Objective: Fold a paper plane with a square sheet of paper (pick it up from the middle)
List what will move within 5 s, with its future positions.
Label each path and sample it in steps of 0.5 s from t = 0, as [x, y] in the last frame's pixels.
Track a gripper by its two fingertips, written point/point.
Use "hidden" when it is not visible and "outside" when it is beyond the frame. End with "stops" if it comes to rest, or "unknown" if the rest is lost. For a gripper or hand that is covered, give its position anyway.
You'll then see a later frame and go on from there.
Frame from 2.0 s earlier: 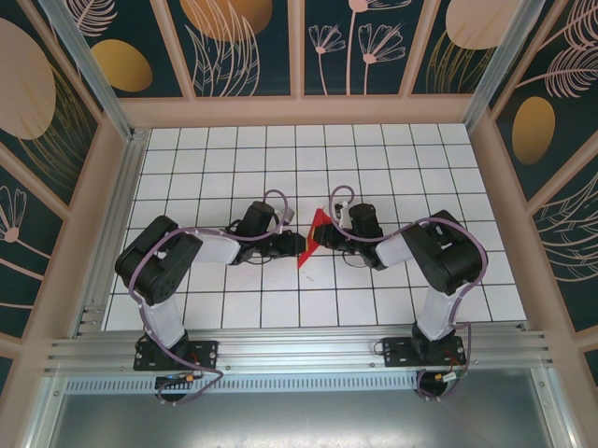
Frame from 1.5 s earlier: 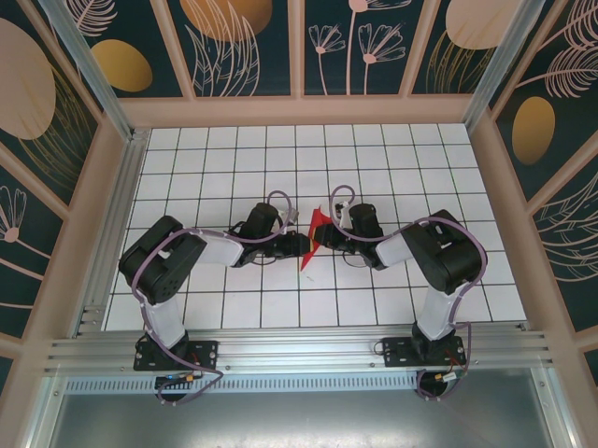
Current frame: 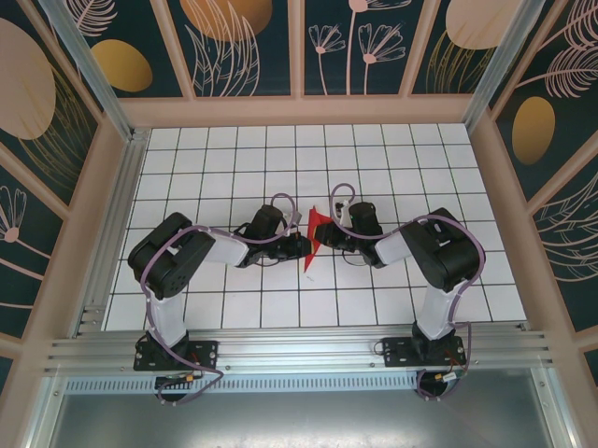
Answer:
robot's right gripper: [314, 233]/[317, 234] [314, 233]/[317, 234] [314, 232]/[317, 233] [327, 219]/[330, 220] [321, 231]/[321, 231] [320, 233]/[320, 234] [318, 232]/[318, 232] stops

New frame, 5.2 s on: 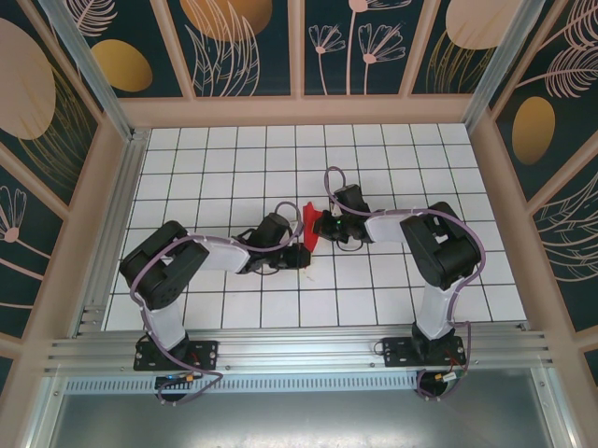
robot's left gripper: [309, 261]/[311, 261] [308, 272]/[310, 272] [306, 243]/[309, 243] [306, 254]/[308, 254] [301, 262]/[303, 262] [302, 241]/[305, 240] stops

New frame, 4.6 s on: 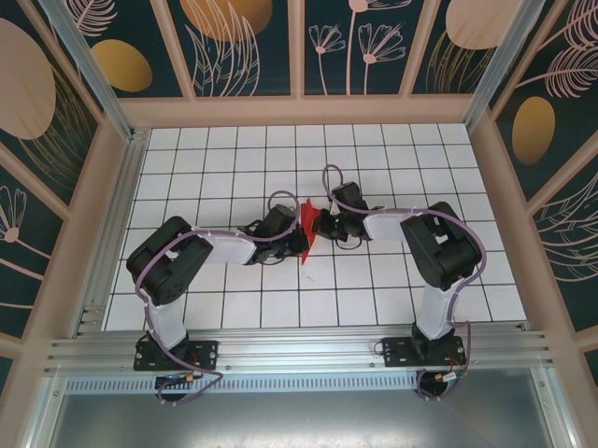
robot's left gripper: [305, 244]/[306, 244] [305, 244]/[306, 244] [298, 219]/[301, 217] [304, 217]/[307, 216] [298, 219]/[301, 217] [297, 219]/[300, 218] [299, 214]/[303, 212] [287, 201]/[291, 198] [294, 235]/[296, 234] [302, 249]/[303, 248] [300, 252]/[300, 252]

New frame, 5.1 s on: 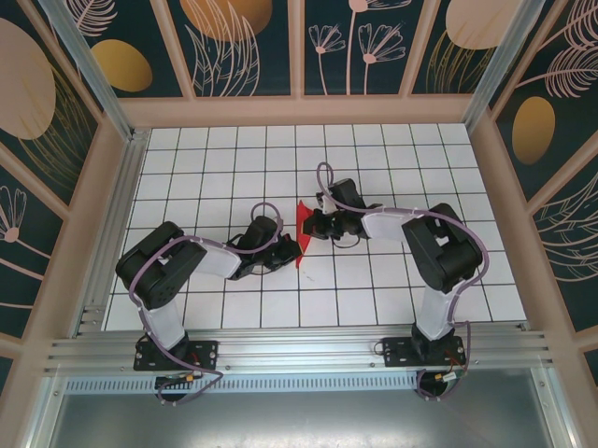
robot's right gripper: [303, 231]/[303, 231] [296, 231]/[296, 231] [295, 233]/[295, 233] [292, 222]/[292, 222] [292, 213]/[293, 213] [292, 201]/[292, 201] [305, 191]/[306, 191] [298, 226]/[299, 226] [294, 234]/[294, 235] [294, 218]/[294, 218] [296, 202]/[297, 202]

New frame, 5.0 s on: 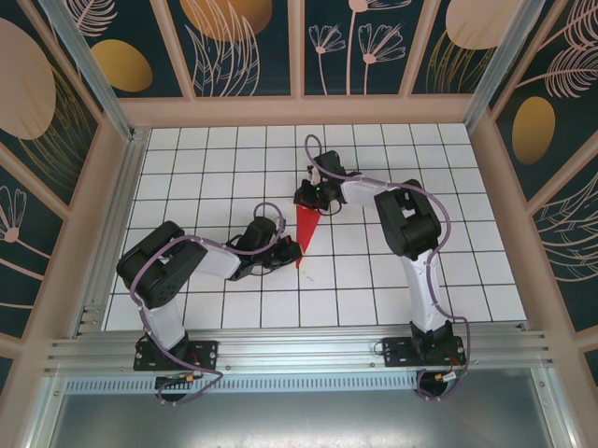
red folded paper: [305, 228] [304, 231] [304, 231] [304, 232] [303, 233] [294, 234] [288, 231] stops
robot's left gripper: [301, 254]/[301, 254] [294, 250]/[299, 249] [288, 231]/[306, 232] [290, 231]/[305, 233] [293, 233]/[293, 233] [284, 232]/[285, 232] [280, 232]/[281, 232] [279, 239]/[279, 239] stops
robot's right gripper: [296, 202]/[296, 202] [313, 180]/[325, 185] [340, 202]/[365, 215] [349, 200]/[372, 216] [349, 201]/[372, 217] [343, 206]/[362, 219] [306, 222]/[315, 226] [294, 222]/[296, 223] [287, 226]/[296, 228] [289, 229]/[299, 231] [302, 235]/[308, 236]

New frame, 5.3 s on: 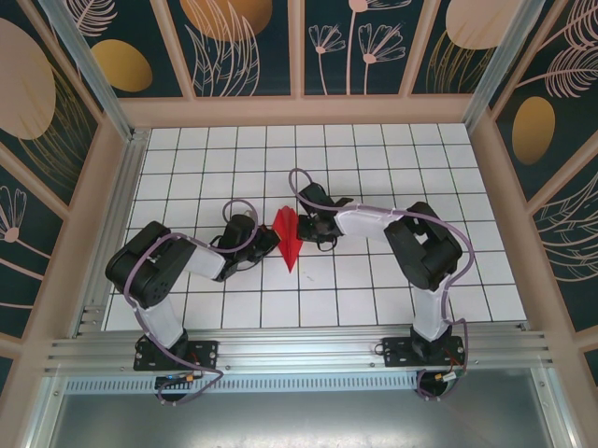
robot's left gripper: [279, 239]/[279, 239] [280, 239]/[280, 238] [280, 239]/[281, 239] [280, 239]/[281, 239] [280, 239]/[281, 239] [281, 240]/[281, 239] [281, 240]/[281, 240] [279, 240]/[282, 237] [255, 234]/[259, 228] [237, 237]/[242, 230] [237, 239]/[242, 232]
robot's right gripper: [303, 235]/[309, 235] [292, 222]/[299, 223] [286, 227]/[297, 227] [285, 237]/[301, 237] [284, 245]/[299, 245] [286, 244]/[296, 245] [286, 248]/[297, 249] [290, 245]/[295, 245] stops

